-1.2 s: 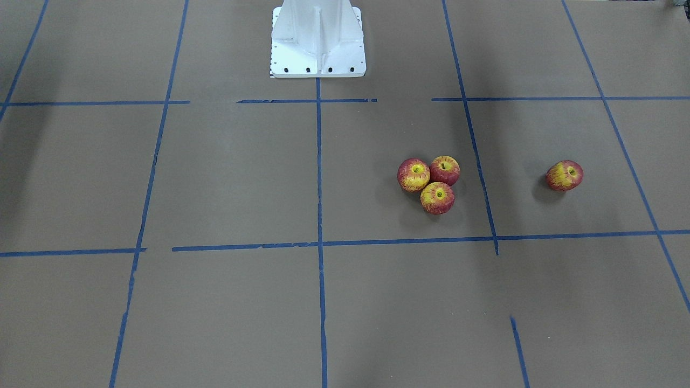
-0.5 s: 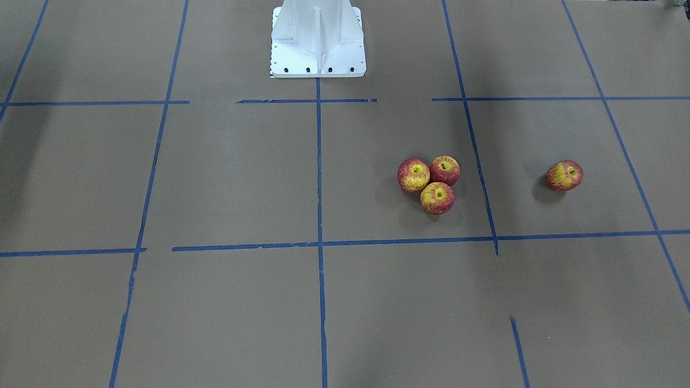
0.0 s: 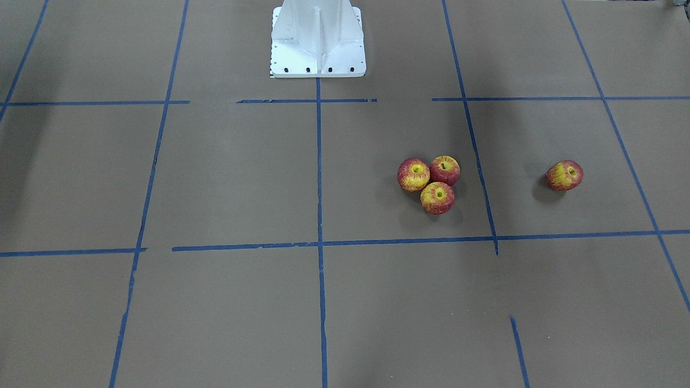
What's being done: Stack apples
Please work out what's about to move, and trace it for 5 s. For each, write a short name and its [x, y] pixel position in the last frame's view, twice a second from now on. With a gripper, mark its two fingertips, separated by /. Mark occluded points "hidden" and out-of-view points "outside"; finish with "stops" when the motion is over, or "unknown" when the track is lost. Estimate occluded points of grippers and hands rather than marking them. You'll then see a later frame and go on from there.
red and yellow apple: [564, 176] [564, 176] [564, 176] [564, 176] [564, 176] [565, 175] [563, 173] [545, 171] [509, 169] [474, 167] [454, 166]
robot's left gripper: [685, 150]/[645, 142] [629, 167]/[591, 164] [600, 177]/[566, 174] [590, 178]/[556, 176] [586, 178]/[553, 177] [581, 178]/[549, 176] [573, 177]/[547, 175] [550, 173]/[522, 173] [505, 175]/[477, 179] [470, 168]/[443, 174] [462, 167]/[436, 174]

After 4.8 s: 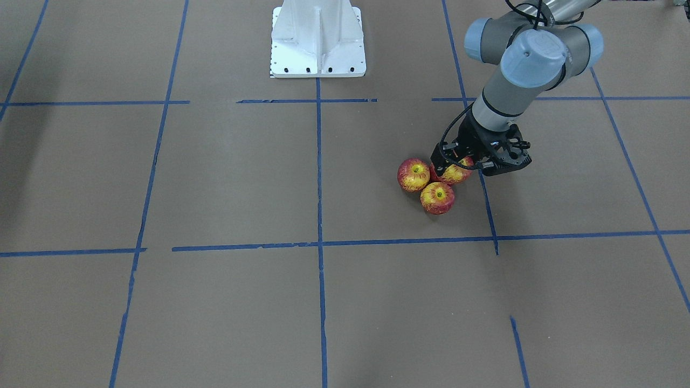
red and yellow apple: [456, 166] [452, 167] [448, 167] [444, 168] stops
robot's left gripper: [464, 167]/[438, 173] [458, 168]/[432, 174] [454, 170]/[428, 177] [454, 171]/[428, 177] [457, 169]/[427, 177] [458, 166]/[425, 175] [492, 169]/[456, 177] [623, 170]/[577, 171] outside outside outside

